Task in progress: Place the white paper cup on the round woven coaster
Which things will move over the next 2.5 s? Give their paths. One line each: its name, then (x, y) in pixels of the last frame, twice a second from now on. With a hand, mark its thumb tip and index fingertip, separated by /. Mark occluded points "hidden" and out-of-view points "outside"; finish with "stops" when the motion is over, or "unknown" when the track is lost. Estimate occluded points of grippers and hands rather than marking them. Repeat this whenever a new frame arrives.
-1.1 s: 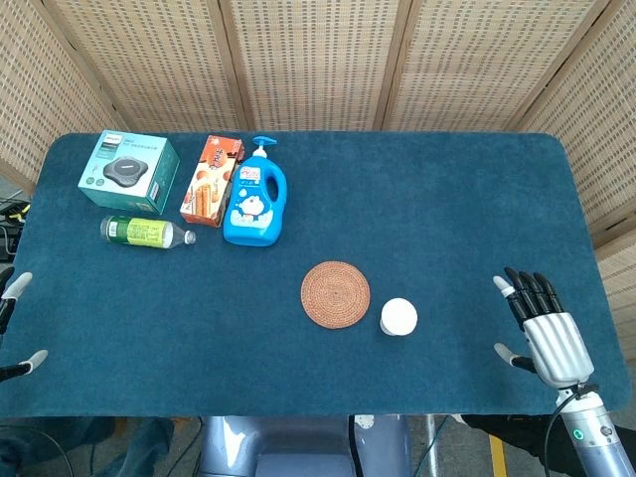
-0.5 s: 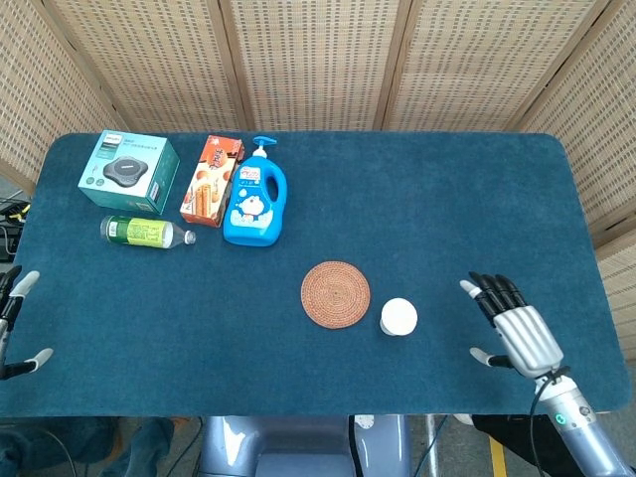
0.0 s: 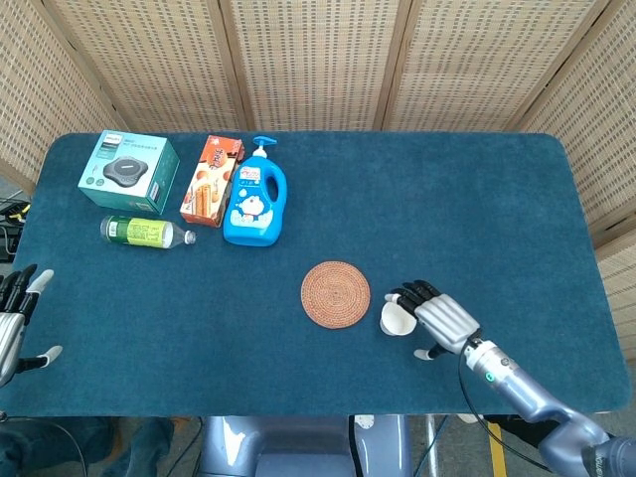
white paper cup: (399, 317) (396, 318) (378, 303) (342, 286) (334, 290) (331, 286)
right robot hand: (416, 353)/(387, 297) (398, 340)/(380, 305) (376, 318)/(365, 291) (342, 300)/(329, 274) (334, 303)/(321, 279) (332, 299)/(301, 246)

